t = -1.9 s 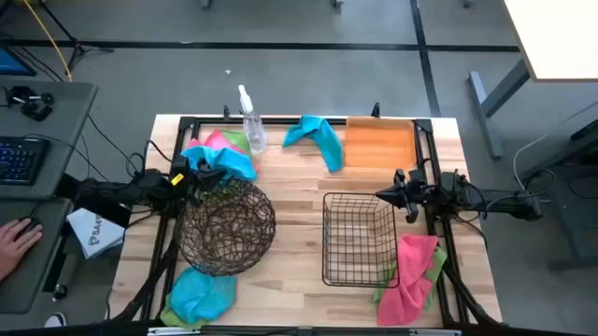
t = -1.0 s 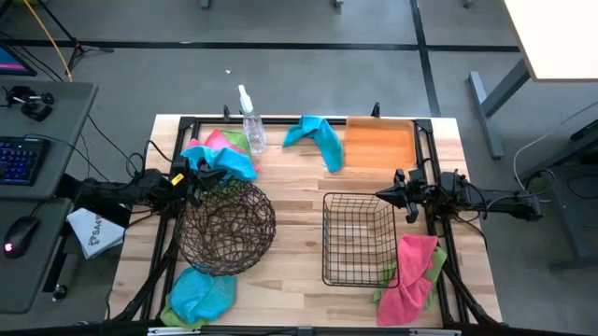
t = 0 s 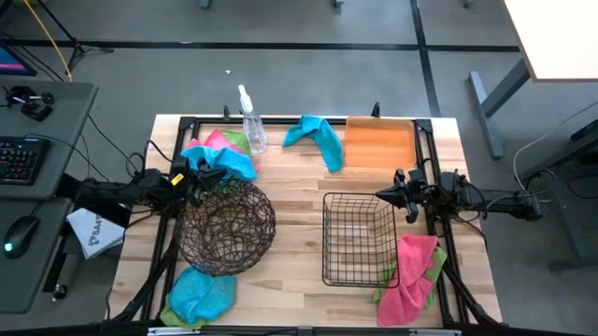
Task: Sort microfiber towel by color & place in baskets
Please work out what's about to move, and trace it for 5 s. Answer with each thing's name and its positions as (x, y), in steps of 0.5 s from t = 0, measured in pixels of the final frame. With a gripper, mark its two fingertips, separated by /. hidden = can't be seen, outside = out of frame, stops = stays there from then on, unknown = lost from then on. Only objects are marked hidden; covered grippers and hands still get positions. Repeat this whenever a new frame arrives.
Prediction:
robot's left gripper: (227, 172)/(227, 172) (227, 172)/(227, 172) (227, 172)/(227, 172) (227, 172)/(227, 172) (227, 172)/(227, 172) (227, 172)/(227, 172) (214, 150)/(214, 150) (225, 148)/(232, 150) (215, 155)/(226, 160) (210, 148)/(221, 155) (209, 145)/(218, 154)

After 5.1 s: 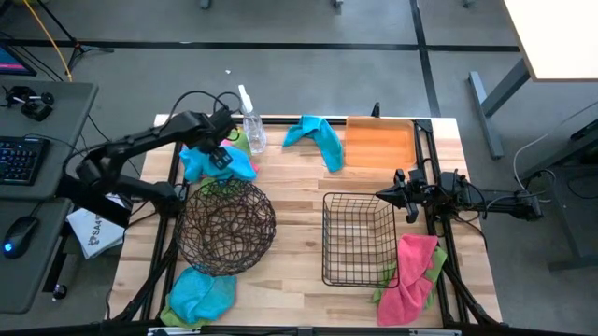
blue towel: (219, 163) (218, 164) (217, 133) (229, 143) (274, 142) (319, 140) (322, 125) (317, 112) (323, 119) (329, 126) (335, 133)
robot's left gripper: (208, 144)/(217, 153) (210, 158)/(211, 159) (210, 116)/(210, 116) (231, 112)/(231, 112) (315, 110)/(315, 110) (329, 113)/(329, 113) (321, 99)/(321, 99) (323, 94)/(323, 94) (329, 96)/(329, 96) (330, 100)/(330, 100) (333, 108)/(334, 109)
robot's right gripper: (376, 194)/(376, 194) (376, 194)/(376, 194) (376, 194)/(376, 194) (376, 194)/(376, 194) (376, 194)/(376, 194) (377, 188)/(377, 188) (405, 140)/(405, 140) (388, 98)/(388, 98) (354, 111)/(358, 106) (329, 128)/(337, 106) (325, 122)/(326, 121)

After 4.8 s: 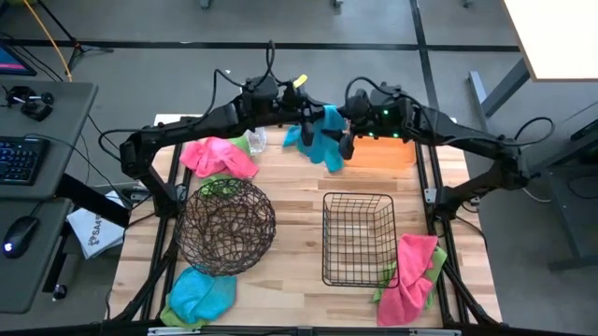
blue towel: (324, 133) (352, 133) (371, 137) (378, 143) stops
blue towel: (319, 139) (319, 139) (319, 139) (319, 139) (319, 139) (319, 139) (319, 139) (319, 139) (319, 139) (318, 139) (332, 132)
robot's left gripper: (334, 109)/(334, 109) (311, 93)/(314, 100) (305, 125)/(309, 133) (300, 121)/(302, 129) (277, 101)/(279, 113) (276, 107)/(279, 118) (275, 105)/(278, 115) stops
robot's right gripper: (321, 131)/(326, 117) (349, 115)/(350, 114) (387, 114)/(387, 114) (381, 136)/(385, 135) (382, 134)/(396, 128) (364, 145)/(377, 141) (359, 131)/(372, 128) (319, 128)/(331, 122) (312, 129)/(324, 121) (316, 131)/(326, 124) (316, 102)/(316, 102)

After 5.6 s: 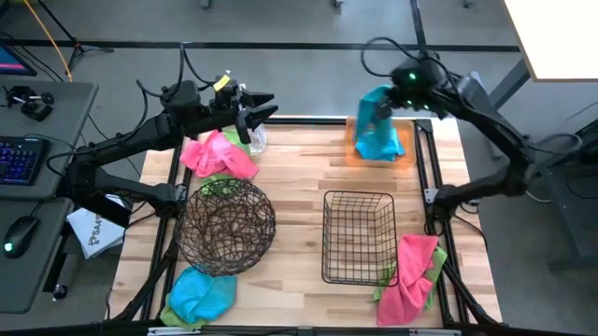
blue towel: (374, 114) (383, 132) (378, 139) stops
coral pink towel: (407, 281) (407, 281) (407, 281) (407, 281) (407, 281) (407, 281) (407, 281) (407, 281) (408, 281) (403, 276) (378, 239)
robot's left gripper: (274, 97)/(277, 106) (273, 93)/(277, 102) (272, 92)/(277, 103) (273, 95)/(277, 106) (273, 103)/(278, 114) (275, 109)/(279, 118) (282, 124)/(282, 132) stops
robot's right gripper: (388, 93)/(388, 93) (382, 120)/(382, 120) (384, 145)/(386, 145) (380, 145)/(396, 139) (388, 202)/(399, 193) (416, 256)/(424, 240) (421, 306)/(423, 282) (406, 306)/(413, 285) (410, 297)/(411, 296) (424, 279)/(424, 279) (386, 224)/(386, 224)

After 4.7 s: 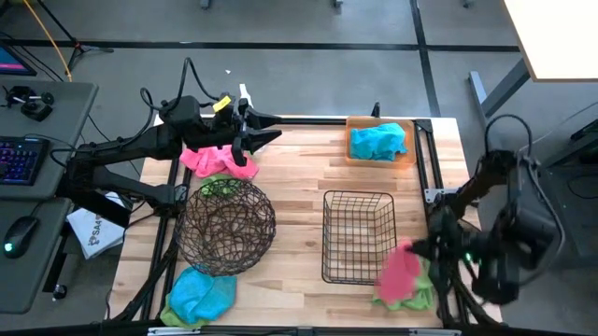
coral pink towel: (399, 273) (363, 217) (353, 243) (352, 238) stops
bright pink towel: (218, 157) (218, 157) (218, 157) (218, 157) (218, 157) (218, 157) (218, 157) (217, 157) (219, 155) (253, 159) (311, 172)
robot's left gripper: (281, 120)/(281, 131) (282, 121)/(281, 132) (282, 123)/(281, 133) (283, 137)/(283, 147) (237, 135)/(247, 140) (215, 154)/(225, 158) (222, 156)/(230, 163) (223, 159)/(225, 161) (219, 147)/(219, 147) (238, 137)/(238, 137) (312, 154)/(312, 154)
robot's right gripper: (405, 245)/(405, 245) (377, 230)/(377, 230) (363, 230)/(363, 230) (358, 230)/(367, 215) (348, 201)/(361, 182) (348, 200)/(362, 182) (346, 201)/(361, 183) (346, 201)/(361, 184) (346, 202)/(360, 184) (347, 199)/(360, 179) (366, 167)/(382, 151)

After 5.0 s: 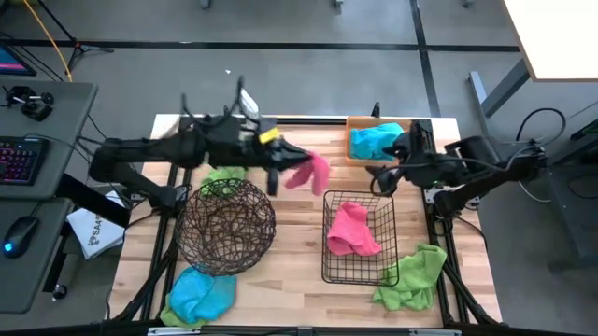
bright pink towel: (311, 172) (358, 217) (353, 230) stops
green towel: (227, 161) (227, 161) (227, 161) (227, 161) (227, 162) (227, 163) (228, 165) (230, 167) (226, 181) (221, 199) (218, 214)
robot's left gripper: (312, 154)/(312, 154) (357, 187)/(357, 187) (361, 204)/(361, 214) (310, 179)/(315, 196) (238, 163)/(251, 171) (229, 156)/(243, 163) (228, 166)/(241, 172) (235, 164)/(235, 164) (221, 134)/(221, 134) (227, 200)/(227, 200) (215, 227)/(215, 228)

